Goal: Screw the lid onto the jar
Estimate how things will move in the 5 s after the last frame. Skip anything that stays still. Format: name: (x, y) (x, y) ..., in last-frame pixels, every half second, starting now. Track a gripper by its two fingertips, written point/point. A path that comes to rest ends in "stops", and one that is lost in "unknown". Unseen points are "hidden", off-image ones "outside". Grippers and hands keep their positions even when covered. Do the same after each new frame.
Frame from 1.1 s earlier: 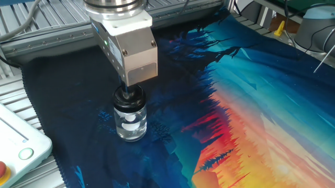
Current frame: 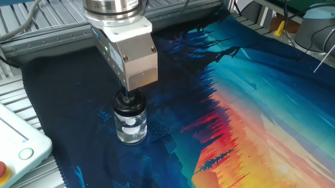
glass jar with black lid: (130, 113) (130, 114) (130, 114) (131, 114) (133, 111) (136, 107) (138, 104) (136, 104) (132, 108) (129, 113) (129, 115)
gripper: (122, 90)/(128, 98) (122, 91)/(128, 99) (122, 91)/(128, 99) (122, 91)/(129, 99) (125, 87)/(131, 95) (127, 83)/(133, 90) (128, 79)/(135, 86) (126, 79)/(133, 87) (122, 84)/(129, 92) (119, 90)/(126, 98) (119, 92)/(128, 101)

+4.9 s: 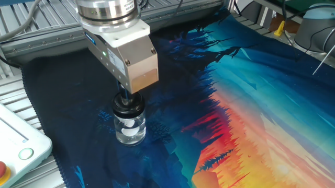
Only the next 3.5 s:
gripper: (119, 92)/(127, 101) (120, 92)/(129, 100) (113, 86)/(136, 103) (109, 78)/(133, 95) (101, 58)/(120, 73) (100, 51)/(109, 59) (103, 55)/(109, 60) (105, 57)/(109, 61)

